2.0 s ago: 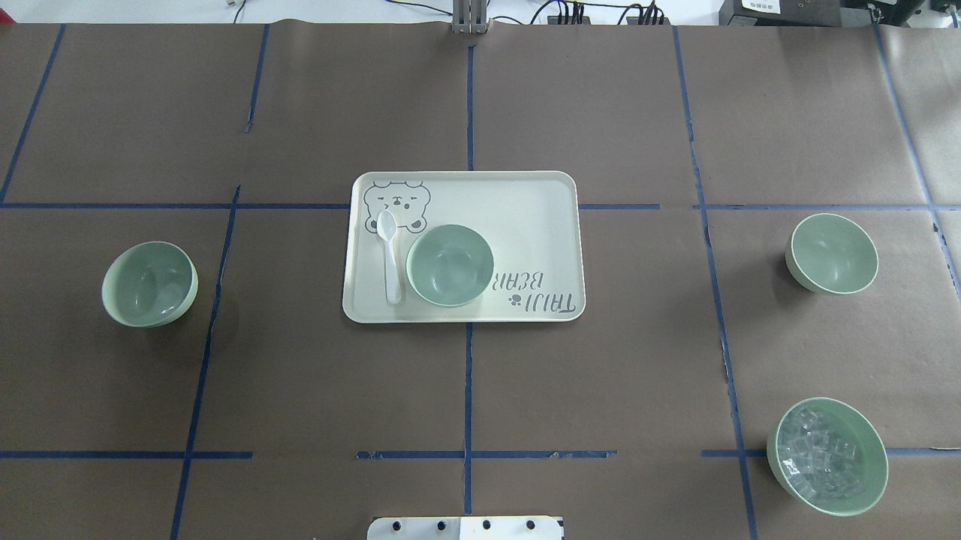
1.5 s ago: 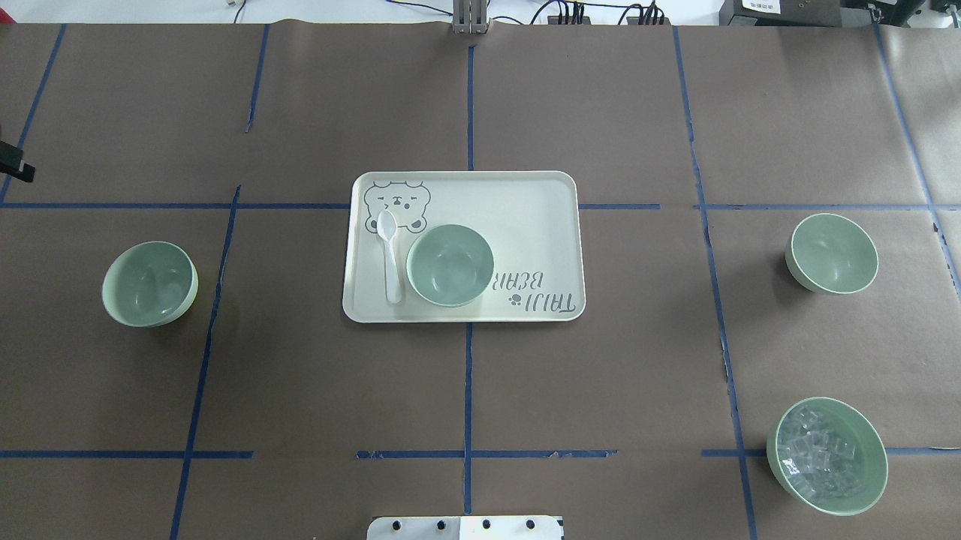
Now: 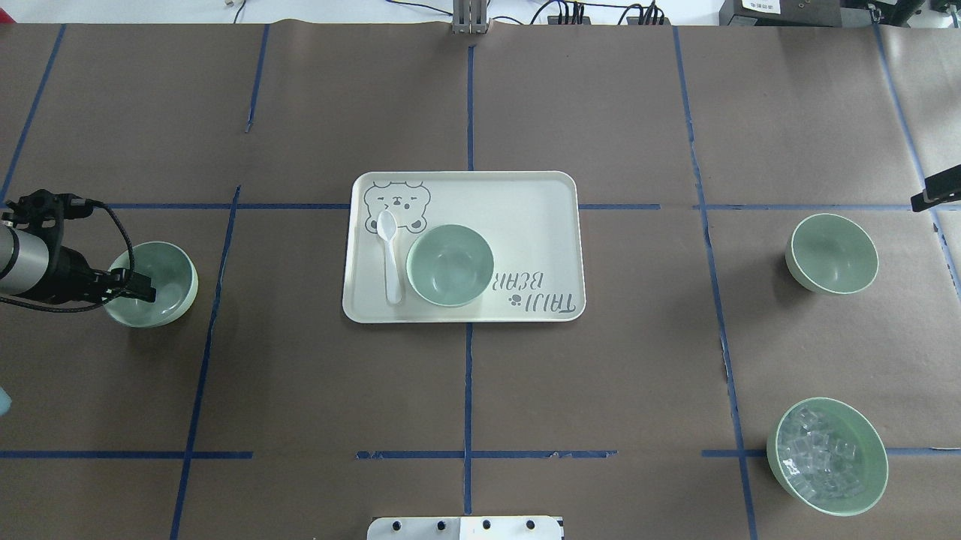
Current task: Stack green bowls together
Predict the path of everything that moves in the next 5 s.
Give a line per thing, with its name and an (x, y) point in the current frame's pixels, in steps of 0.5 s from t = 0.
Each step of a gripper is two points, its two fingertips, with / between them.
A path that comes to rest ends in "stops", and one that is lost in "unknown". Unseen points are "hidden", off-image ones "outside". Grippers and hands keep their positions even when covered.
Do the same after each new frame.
green bowl: (150, 283) (149, 276) (148, 269) (155, 254) (197, 221) (289, 204) (382, 189) (447, 226) (457, 249) (455, 255) (452, 258)
green bowl: (832, 253) (832, 253) (832, 253) (832, 253) (831, 253) (828, 253) (825, 253) (847, 212) (846, 193) (772, 182) (689, 172)
robot's left gripper: (101, 297)/(153, 295) (110, 302)/(133, 301) (119, 297)/(122, 297) (117, 263)/(120, 263) (158, 225)/(161, 224) (205, 203)/(207, 202) (339, 217)/(342, 216) (406, 252)/(409, 251) (418, 275)/(421, 273) (411, 271)/(414, 270) (374, 256)/(416, 231)
robot's right gripper: (917, 204)/outside (888, 217)/(945, 219) (879, 222)/(936, 222) (868, 234)/(922, 232) (846, 255)/(895, 249) (839, 253)/(864, 250) (850, 254)/(854, 253) (870, 218)/(872, 218) (868, 199)/(870, 199) (864, 191)/(865, 192) (806, 156)/(809, 157)

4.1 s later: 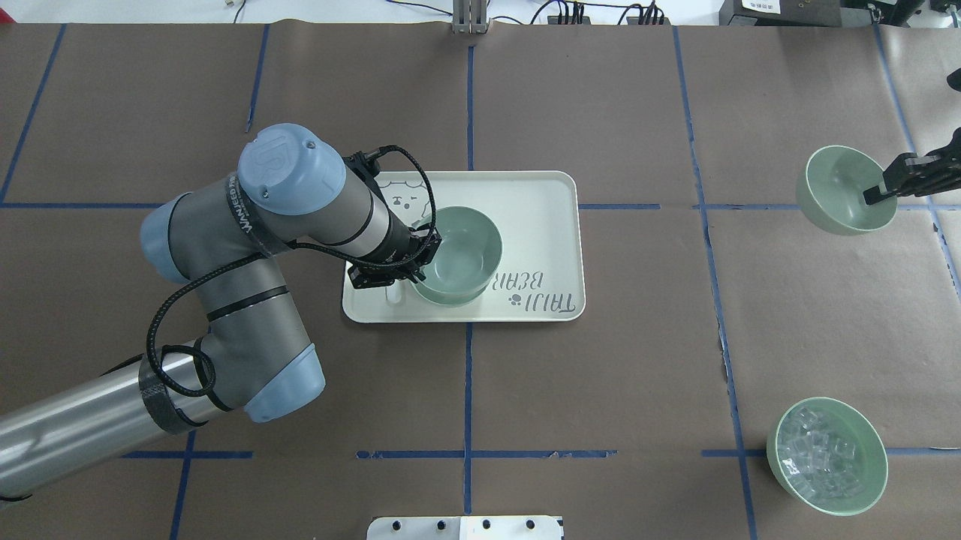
green bowl: (845, 191) (762, 180) (678, 170) (595, 161) (546, 193) (496, 226) (449, 256) stops
robot's left gripper: (417, 275)/(420, 274) (410, 270)/(414, 268) (365, 250)/(413, 223) (279, 188)/(337, 167) (158, 136)/(222, 128) (71, 114)/(138, 113) (62, 114)/(130, 113) (57, 115)/(125, 115) outside/(69, 114) outside outside
robot's right gripper: (868, 198)/(870, 198) (862, 189)/(864, 190) (789, 151)/(791, 152) (625, 178)/(628, 179) (526, 228)/(529, 228) (489, 245)/(492, 245) (484, 242)/(498, 243) (474, 218)/(527, 226) (602, 183)/(664, 181) (803, 168)/(863, 151) outside

